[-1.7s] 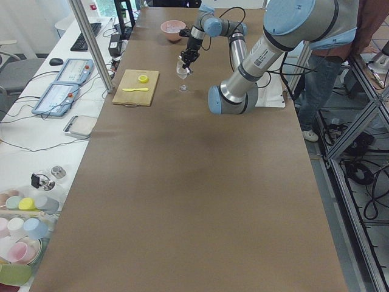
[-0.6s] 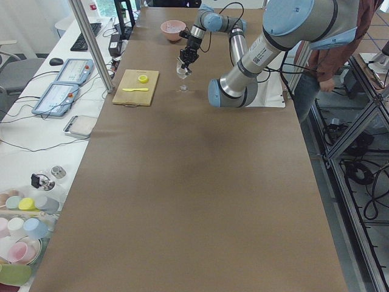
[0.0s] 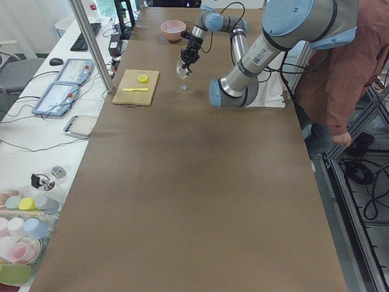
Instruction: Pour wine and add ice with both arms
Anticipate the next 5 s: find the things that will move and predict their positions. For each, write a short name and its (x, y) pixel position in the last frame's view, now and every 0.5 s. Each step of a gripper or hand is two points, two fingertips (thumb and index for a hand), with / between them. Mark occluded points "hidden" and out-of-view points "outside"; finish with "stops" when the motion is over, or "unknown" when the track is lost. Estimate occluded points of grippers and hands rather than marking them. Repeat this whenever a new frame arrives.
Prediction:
steel jigger: (187, 68) (188, 68) (188, 68) (187, 68) (184, 70) (182, 72) (175, 81) (168, 90) (165, 103) (164, 117) (162, 130)
robot's left gripper: (183, 70)/(186, 71) (184, 70)/(187, 71) (184, 70)/(187, 70) (185, 67)/(187, 68) (184, 68)/(186, 68) (177, 74)/(180, 74) (171, 80)/(174, 79) (165, 90)/(168, 89) (163, 107)/(166, 105) (165, 118)/(168, 115) (161, 135)/(164, 133)
robot's right gripper: (196, 8)/(195, 3) (196, 8)/(196, 4) (196, 8)/(196, 3) (196, 8)/(195, 3) (195, 7)/(195, 3) (195, 7)/(194, 2) (193, 5)/(193, 1) (189, 5)/(189, 1) (185, 6)/(185, 2) stops

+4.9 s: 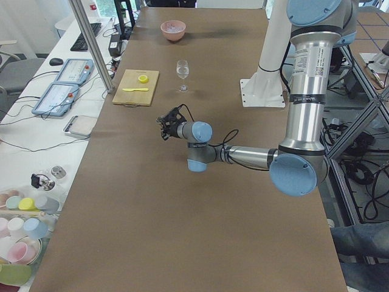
steel jigger: (162, 127) (161, 137) (160, 146) (160, 142) (161, 138) (161, 134) (161, 139) (161, 143) (160, 147) (160, 152) (159, 158)
robot's left gripper: (162, 129)/(165, 127) (159, 144)/(161, 141) (158, 149)/(161, 146) (157, 148)/(160, 145) (154, 144)/(157, 141) (158, 138)/(160, 135) (157, 142)/(158, 139) (159, 148)/(159, 145) (157, 151)/(157, 148) (155, 156)/(155, 153) (156, 162)/(156, 159)

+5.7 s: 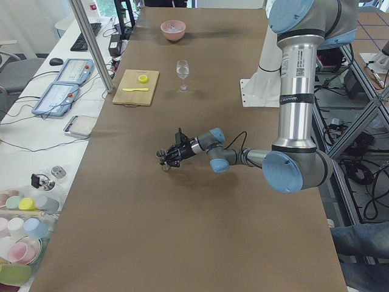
robot's left gripper: (161, 164)/(161, 161) (161, 163)/(161, 160) (163, 168)/(163, 158) (167, 167)/(167, 153) (172, 155)/(173, 141) (176, 148)/(181, 135) (164, 160)/(173, 147) (164, 192)/(177, 176) (168, 207)/(181, 189) stops
robot's right gripper: (185, 7)/(185, 2) (185, 7)/(185, 2) (185, 7)/(185, 2) (185, 7)/(185, 2) (185, 7)/(185, 2) (185, 7)/(185, 2) (185, 7)/(185, 2) (184, 8)/(185, 4) (177, 21)/(178, 15) (173, 28)/(174, 22) (174, 29)/(174, 25)

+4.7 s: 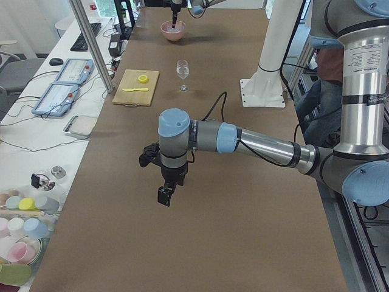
clear ice cube: (174, 30) (174, 30) (174, 30) (174, 30) (174, 30) (172, 27) (169, 25) (173, 35) (178, 48) (182, 56) (182, 60)
robot's right gripper: (174, 29)/(174, 24) (174, 30)/(174, 26) (174, 33)/(174, 29) (175, 33)/(175, 30) (175, 32)/(174, 30) (171, 26)/(171, 25) (168, 20)/(168, 18) (172, 37)/(172, 35) (180, 52)/(181, 51) (183, 58)/(184, 56) (182, 61)/(182, 59)

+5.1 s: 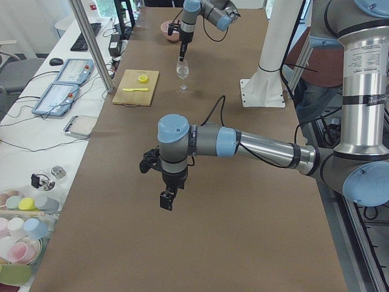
clear ice cube: (181, 61) (181, 62) (181, 62) (182, 68) (182, 73) stops
person's hand: outside outside outside outside outside (309, 75)/(308, 80) (331, 75)/(329, 80) outside outside outside outside
robot's left gripper: (169, 209)/(181, 190) (169, 209)/(181, 190) (169, 209)/(181, 190) (170, 209)/(181, 190) (171, 207)/(182, 188) (172, 208)/(182, 188) (180, 211)/(184, 189) stops
robot's right gripper: (181, 62)/(182, 60) (181, 63)/(182, 58) (181, 63)/(183, 55) (175, 53)/(177, 45) (171, 29)/(171, 22) (178, 10)/(176, 3) (188, 3)/outside (196, 5)/outside (197, 6)/(195, 0) (194, 6)/outside (193, 4)/outside

